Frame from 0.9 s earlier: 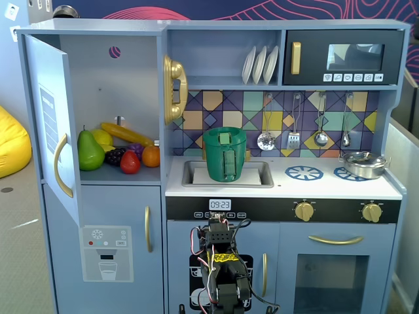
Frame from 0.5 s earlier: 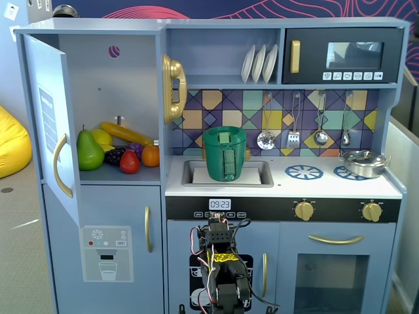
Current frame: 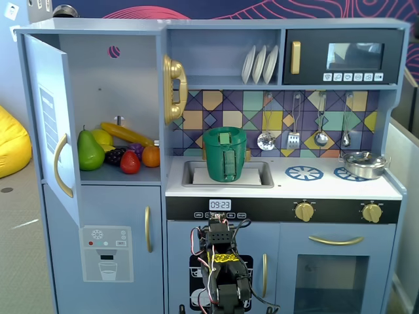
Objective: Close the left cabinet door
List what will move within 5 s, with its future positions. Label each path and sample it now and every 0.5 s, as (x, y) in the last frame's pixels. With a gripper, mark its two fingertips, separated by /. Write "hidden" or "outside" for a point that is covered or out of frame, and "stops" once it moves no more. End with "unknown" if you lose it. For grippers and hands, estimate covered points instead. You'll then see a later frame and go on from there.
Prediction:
blue cabinet door with shopping list: (53, 123) (53, 123) (52, 122) (52, 122) (52, 122) (53, 122) (66, 120) (86, 113) (95, 108) stops
black robot gripper: (215, 253)/(215, 247) (193, 254)/(194, 249) (130, 239)/(132, 235) (94, 227)/(96, 222) (59, 215)/(61, 209) (44, 204)/(47, 197) (59, 186)/(63, 180) (92, 166)/(97, 161) (122, 152)/(126, 149) (136, 163)/(140, 161) (183, 203)/(185, 200)

